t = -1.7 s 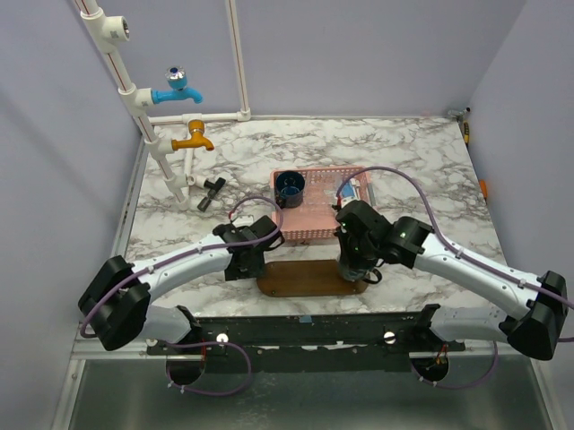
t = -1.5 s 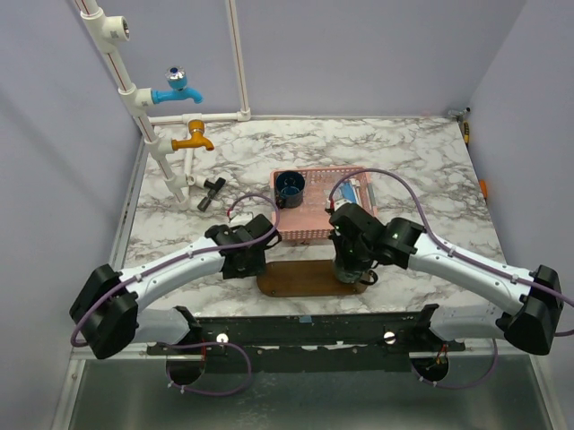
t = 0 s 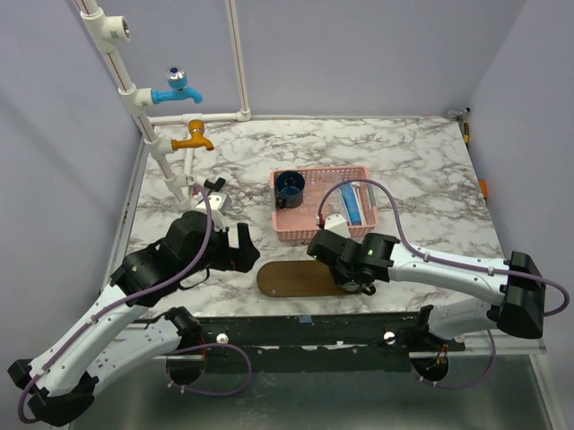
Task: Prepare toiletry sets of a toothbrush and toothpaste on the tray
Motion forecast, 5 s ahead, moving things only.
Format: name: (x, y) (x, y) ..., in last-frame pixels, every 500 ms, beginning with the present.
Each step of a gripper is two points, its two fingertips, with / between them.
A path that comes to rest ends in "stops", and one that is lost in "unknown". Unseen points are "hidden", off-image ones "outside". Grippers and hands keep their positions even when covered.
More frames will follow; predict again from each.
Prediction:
robot's right gripper: (339, 272)/(339, 272) (341, 274)/(341, 274) (338, 275)/(345, 272) (330, 248)/(348, 243) (328, 210)/(346, 207) (311, 183)/(325, 182) (306, 182)/(319, 182) (311, 186)/(324, 186) (315, 189)/(327, 190) (321, 191)/(329, 191) (325, 192)/(328, 192)

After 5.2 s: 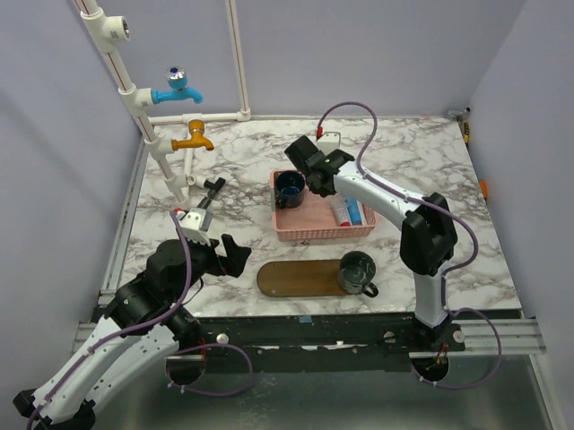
clear toothbrush holder: (324, 184) (329, 179) (314, 202) (308, 227) (311, 250) (314, 272) stops
robot's left gripper: (220, 241)/(250, 248) (220, 241)/(250, 248) (219, 240)/(250, 248) (219, 240)/(249, 248) (218, 240)/(248, 247) (218, 241)/(248, 248) (218, 241)/(249, 248) (218, 241)/(249, 248) (218, 241)/(249, 248) (223, 241)/(254, 248) (248, 222)/(278, 232)
robot's right gripper: (327, 187)/(329, 187) (331, 176)/(334, 176) (313, 199)/(316, 199) (306, 237)/(308, 237) (305, 263)/(308, 263) (313, 272)/(315, 272) (313, 273)/(316, 273) (314, 275)/(316, 275) (310, 273)/(319, 274) (310, 263)/(322, 263) (315, 259)/(329, 258)

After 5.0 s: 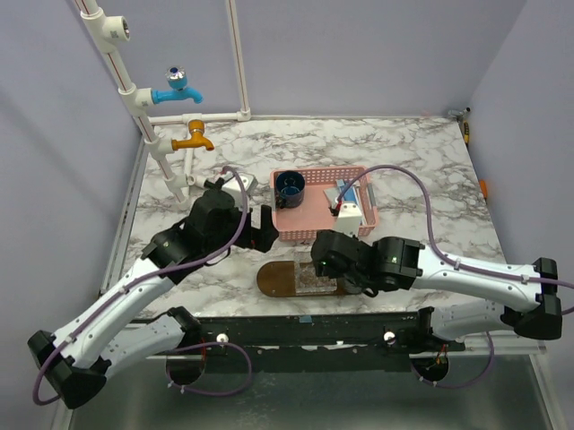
dark blue mug: (289, 189) (289, 189) (289, 189) (289, 189) (289, 189) (289, 189) (290, 189) (287, 187) (281, 191) (259, 221) (256, 252)
robot's left gripper: (247, 222)/(277, 232) (279, 192)/(307, 203) (299, 179)/(325, 187) (298, 178)/(320, 182) (298, 188)/(315, 191) (302, 192)/(309, 193) (303, 190)/(303, 190) (300, 181)/(301, 181) (294, 190)/(295, 191) (273, 220)/(273, 220) (269, 251)/(270, 251)
robot's right gripper: (315, 259)/(329, 258) (334, 245)/(348, 244) (333, 247)/(347, 246) (333, 248)/(346, 247) (332, 251)/(345, 250) (332, 250)/(345, 249) (331, 251)/(344, 250) (332, 250)/(344, 250) (334, 251)/(347, 250) stops

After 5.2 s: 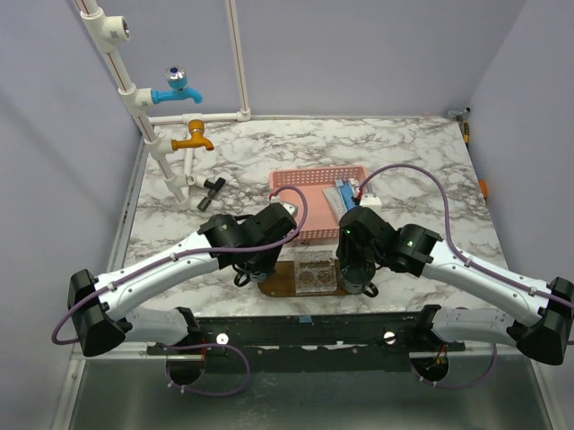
dark blue mug: (257, 264) (264, 272) (269, 274) stops
robot's left gripper: (271, 265)/(271, 265) (278, 274)/(279, 275) (284, 277)/(284, 277) (286, 278)/(286, 279) (287, 279)/(288, 280) (287, 279)/(288, 280) (287, 279)/(288, 280) (286, 279)/(291, 281) (284, 275)/(292, 280) (282, 266)/(291, 271) (270, 248)/(288, 256)
robot's right gripper: (338, 252)/(351, 251) (339, 254)/(352, 254) (340, 257)/(354, 256) (341, 257)/(354, 257) (341, 257)/(354, 257) (342, 259)/(355, 259) (342, 260)/(355, 259) (342, 260)/(355, 260) (342, 260)/(355, 259) (335, 243)/(349, 243) (337, 218)/(351, 217)

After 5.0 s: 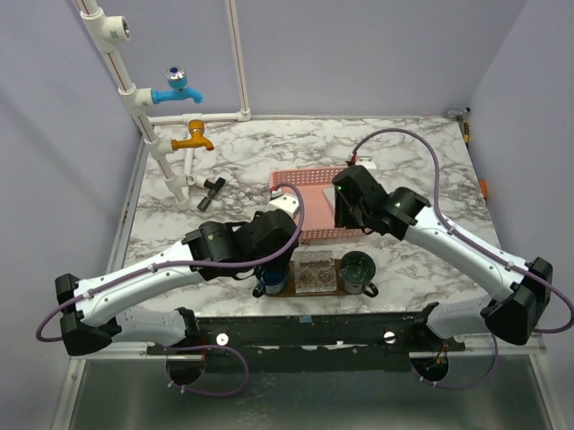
white toothpaste tube with red cap: (338, 207) (338, 207) (338, 207) (337, 207) (335, 207) (333, 203) (329, 189) (322, 192) (317, 204) (308, 217) (289, 235)
robot's left gripper: (269, 247)/(288, 256) (233, 218)/(261, 226) (221, 217)/(254, 226) (228, 220)/(260, 229) (231, 222)/(262, 231) (230, 222)/(262, 230) (230, 221)/(262, 229) (240, 216)/(271, 225) (255, 212)/(283, 221) (262, 214)/(287, 222) (257, 218)/(281, 222)
robot's right gripper: (338, 217)/(352, 217) (335, 208)/(349, 208) (332, 207)/(347, 206) (333, 213)/(346, 212) (332, 216)/(340, 216) (332, 215)/(337, 215) (329, 198)/(333, 198) (325, 197)/(328, 196) (322, 216)/(324, 214) (315, 230)/(317, 228) (296, 248)/(298, 245)

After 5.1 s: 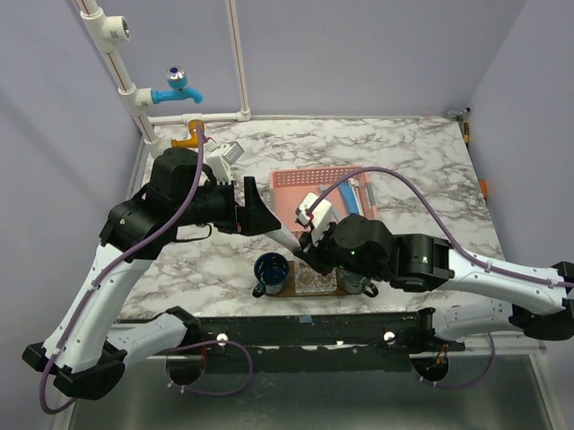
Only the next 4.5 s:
white toothpaste tube with red cap: (285, 238) (283, 235) (278, 236) (276, 240) (276, 241) (277, 246) (280, 247) (287, 243) (296, 240) (304, 245)
robot's left gripper: (257, 220)/(280, 224) (261, 225)/(274, 227) (267, 229)/(275, 230) (271, 231)/(273, 231) (271, 232)/(271, 232) (268, 236)/(268, 236) (274, 240)/(274, 240) (289, 238)/(289, 238) (301, 238)/(301, 238) (308, 239)/(308, 239)
robot's right gripper: (295, 249)/(297, 246) (293, 249)/(295, 246) (290, 250)/(292, 247) (288, 252)/(290, 249) (285, 256)/(297, 241) (300, 241)/(319, 227) (333, 202)/(353, 199) (345, 205)/(365, 204) (348, 214)/(367, 213) (347, 217)/(366, 216)

